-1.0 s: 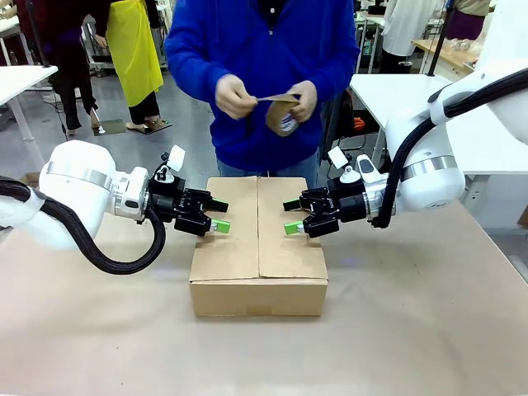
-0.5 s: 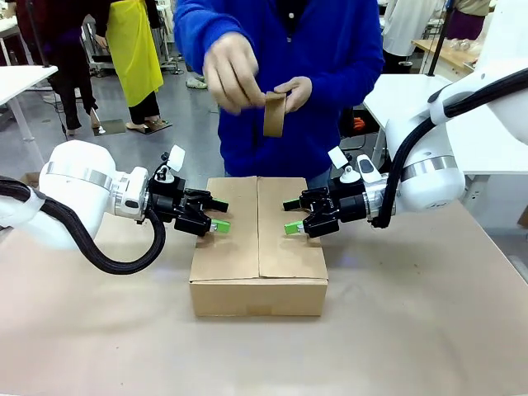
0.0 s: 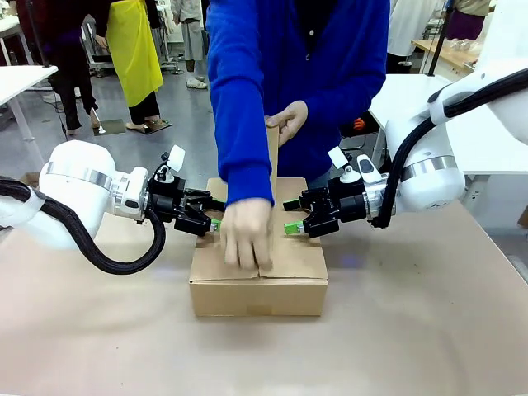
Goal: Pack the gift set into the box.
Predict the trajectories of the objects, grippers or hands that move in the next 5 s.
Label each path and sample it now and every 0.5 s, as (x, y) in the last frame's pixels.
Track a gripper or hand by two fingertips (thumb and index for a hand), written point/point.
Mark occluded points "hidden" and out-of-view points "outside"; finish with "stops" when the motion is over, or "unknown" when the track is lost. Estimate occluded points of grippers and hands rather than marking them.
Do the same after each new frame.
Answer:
brown tape roll: (268, 137) (265, 147) (263, 148) (262, 149) (261, 150) (261, 151) (262, 152) (262, 155) (265, 161) (283, 166) hidden
brown tape strip: (264, 191) (262, 216) (260, 216) (260, 217) (259, 218) (259, 218) (260, 219) (260, 220) (260, 224) (261, 231) (261, 234)
hand on the left: (270, 261)/(265, 268) (266, 305)/(260, 312) (271, 307)/(261, 316) (283, 287)/(266, 313) (295, 262)/(271, 308) (293, 234)/(269, 277) (290, 206)/(267, 246) (288, 195)/(267, 229) (286, 187)/(271, 216) (277, 171)/(275, 190) outside
hand on the right: (267, 124)/(278, 144) (265, 141)/(276, 158) (262, 141)/(273, 160) (260, 143)/(272, 161) (259, 144)/(271, 162) (260, 148)/(271, 164) (262, 151)/(272, 166) (263, 155)/(272, 169) (267, 162)/(275, 173) (279, 163)/(292, 173) (293, 167)/(307, 177)

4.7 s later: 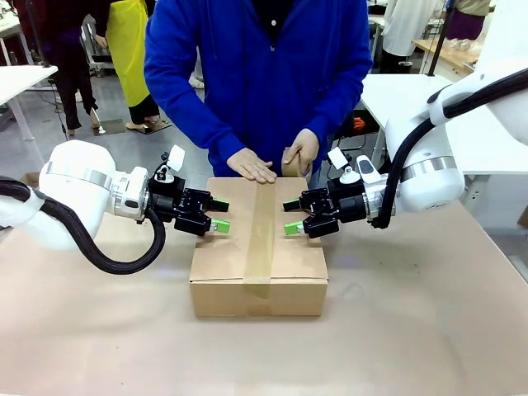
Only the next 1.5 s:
hand on the right: (285, 162)/(301, 172) (298, 170)/(310, 180) (310, 179)/(319, 187) (319, 186)/(327, 193)
robot's left gripper: (229, 229)/(230, 208) (229, 229)/(230, 208) (229, 228)/(229, 207) (161, 191)/(167, 166)
robot's right gripper: (284, 209)/(285, 228) (284, 209)/(285, 228) (284, 208)/(285, 228) (340, 161)/(342, 185)

